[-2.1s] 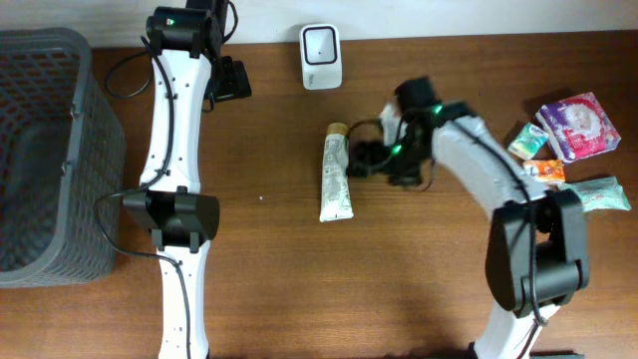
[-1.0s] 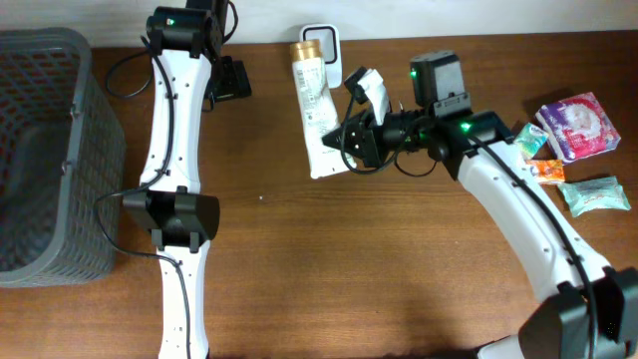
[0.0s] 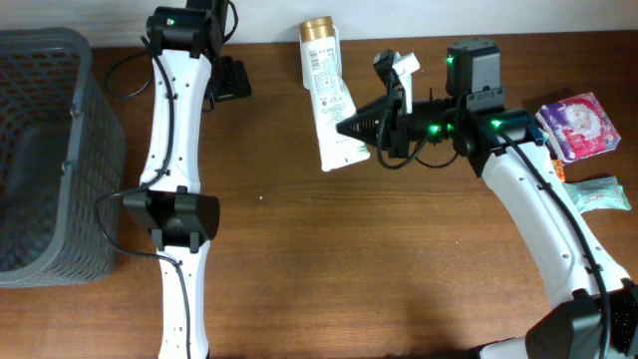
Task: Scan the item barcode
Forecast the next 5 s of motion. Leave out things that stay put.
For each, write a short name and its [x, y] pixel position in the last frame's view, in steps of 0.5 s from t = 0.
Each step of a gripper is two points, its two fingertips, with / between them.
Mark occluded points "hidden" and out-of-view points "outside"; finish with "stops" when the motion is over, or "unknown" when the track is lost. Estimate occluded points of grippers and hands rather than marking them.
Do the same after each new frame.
white tube with gold cap: [331, 97] [400, 167] [372, 178] [370, 178] [346, 99] [329, 71] [321, 55] [317, 55] [331, 70] [490, 115] [576, 167]
robot's right gripper: [341, 127]/[342, 127] [404, 169]/[404, 168] [356, 204]/[385, 189] [354, 166]/[388, 158] [342, 109]/[342, 109] [324, 64]/[324, 64] [311, 57]/[311, 57] [324, 37]/[325, 38] [306, 59]/[306, 59] [498, 91]/[498, 92] [602, 149]/[610, 166]

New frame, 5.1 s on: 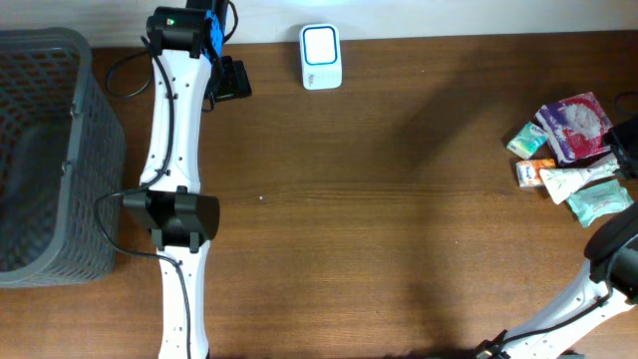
robot's right gripper: [600, 147]/[611, 167] [589, 140]/[616, 173] [456, 212]/[515, 220] [461, 223]/[522, 228] [454, 246]/[509, 238] [457, 257]/[513, 247] [441, 224]/[493, 216] [443, 216]/[495, 209] [446, 218]/[497, 215] stops

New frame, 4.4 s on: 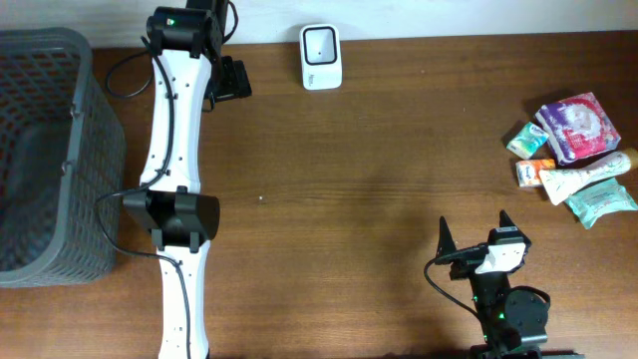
robot's left gripper: [188, 105]/[237, 94] [188, 105]/[237, 94] [188, 105]/[237, 94] [194, 107]/[243, 95] [182, 131]/[235, 121] [138, 227]/[201, 218] [154, 215]/[215, 218] [145, 221]/[204, 220] [159, 229]/[212, 226] stops

